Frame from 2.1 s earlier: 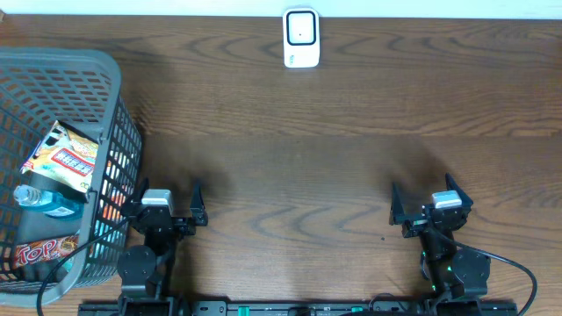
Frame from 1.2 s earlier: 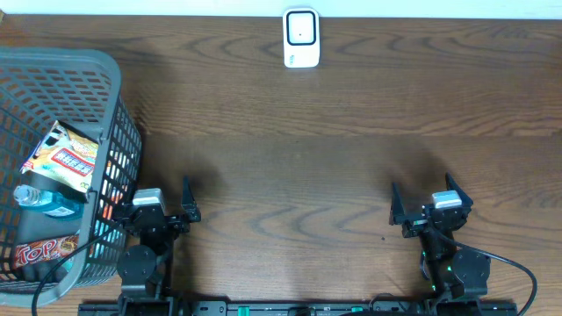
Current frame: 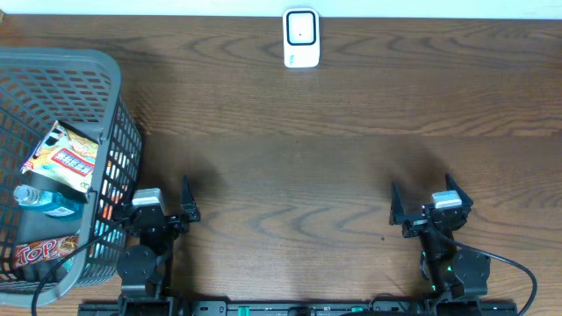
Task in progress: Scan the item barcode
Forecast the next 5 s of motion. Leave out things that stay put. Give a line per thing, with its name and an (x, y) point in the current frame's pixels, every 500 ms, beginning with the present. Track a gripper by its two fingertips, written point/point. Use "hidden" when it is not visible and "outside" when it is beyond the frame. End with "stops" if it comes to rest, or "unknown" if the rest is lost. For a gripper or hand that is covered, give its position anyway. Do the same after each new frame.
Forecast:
robot's left gripper: (137, 183)/(184, 178) (138, 183)/(185, 178) (150, 181)/(196, 182) (146, 177)/(194, 177) (148, 164)/(198, 167) (143, 155)/(196, 159) (137, 152)/(192, 153) (64, 139)/(118, 106) outside/(12, 154) (3, 222)/(13, 172) (29, 226)/(42, 181)

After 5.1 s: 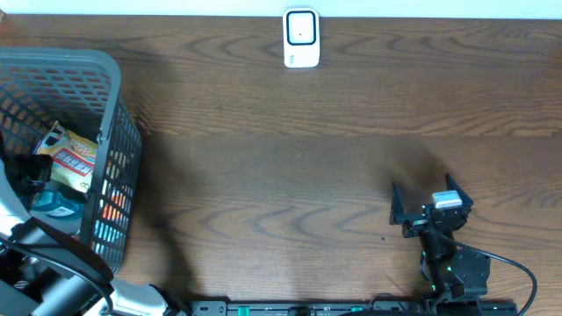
blue mouthwash bottle: (49, 203) (48, 199) (35, 178) (51, 93) (210, 106) (304, 132) (335, 145) (348, 153) (360, 162) stops
robot's left gripper: (32, 227)/(44, 182) (37, 206)/(40, 195) (16, 182)/(18, 166) (41, 107)/(43, 90) (210, 101)/(220, 90) (304, 123)/(317, 118) (331, 138)/(343, 133) (316, 156)/(344, 145) (286, 163)/(317, 156) (123, 59)/(178, 36) (11, 156)/(34, 109)

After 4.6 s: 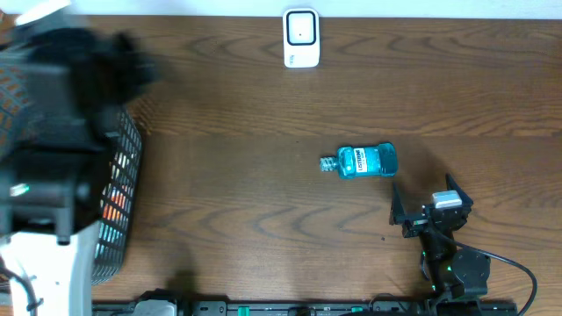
yellow and white printed bag: hidden hidden (63, 158) (64, 157) (59, 151) (44, 137) (170, 114) (256, 134) (276, 148) stops
robot's left gripper: (60, 79)/(112, 43) (20, 168)/(40, 123) (54, 183)/(75, 144) (64, 182)/(77, 153) (71, 157)/(72, 154) (1, 125)/(2, 122) (156, 88)/(158, 87) (266, 119)/(268, 118) (270, 137)/(288, 134) (264, 91)/(266, 90) (272, 132)/(273, 132)

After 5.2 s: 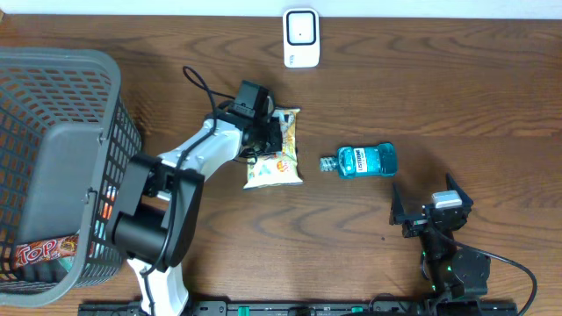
yellow and white printed bag: (274, 150) (286, 154) (283, 160) (283, 160) (284, 160) (290, 162) (297, 162) stops
robot's left gripper: (276, 148)/(277, 148) (290, 153)/(292, 153) (277, 123)/(279, 123) (274, 159)/(275, 158) (277, 158)/(278, 158) (317, 162)/(319, 162) (312, 156)/(329, 158) (152, 75)/(209, 60) (18, 199)/(32, 145) (36, 253)/(39, 209) (60, 264)/(64, 225)

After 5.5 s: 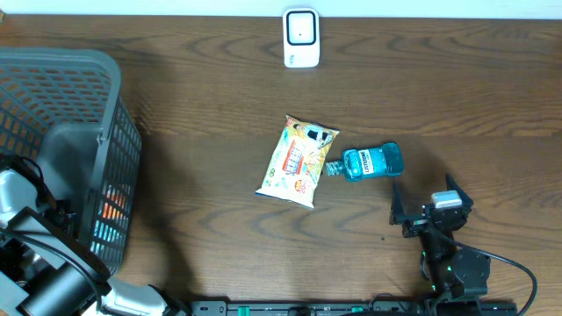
red Top candy bar: hidden (39, 213) (27, 128) (163, 88) (293, 126) (323, 160) (323, 168) (321, 174) stops
robot's left gripper: (65, 250)/(65, 242) (42, 222)/(42, 220) (45, 112)/(45, 109) (191, 97)/(193, 96) (313, 149)/(316, 150) (329, 171)/(331, 171) (313, 166)/(344, 164) (186, 87)/(240, 77) (36, 188)/(49, 135) (72, 226)/(67, 184) (93, 237)/(93, 202)

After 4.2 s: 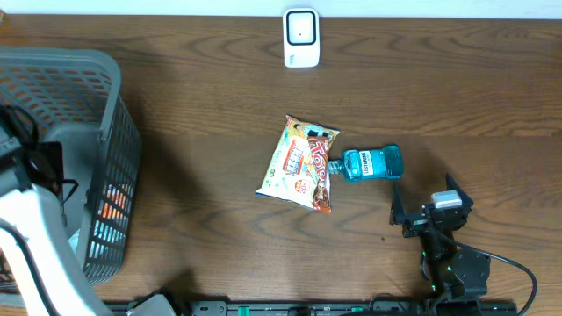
mint green packet: (73, 249) (73, 249) (73, 249) (73, 249) (51, 212) (47, 131) (169, 93) (249, 97) (298, 109) (346, 121) (372, 133)
robot's left gripper: (47, 215)/(44, 164) (82, 231)/(79, 191) (95, 236)/(94, 205) (95, 229)/(95, 227) (48, 195)/(47, 193) (47, 115)/(47, 112) (184, 100)/(186, 99) (304, 113)/(306, 113) (366, 118)/(368, 119) (360, 130)/(361, 131) (356, 149)/(379, 156)

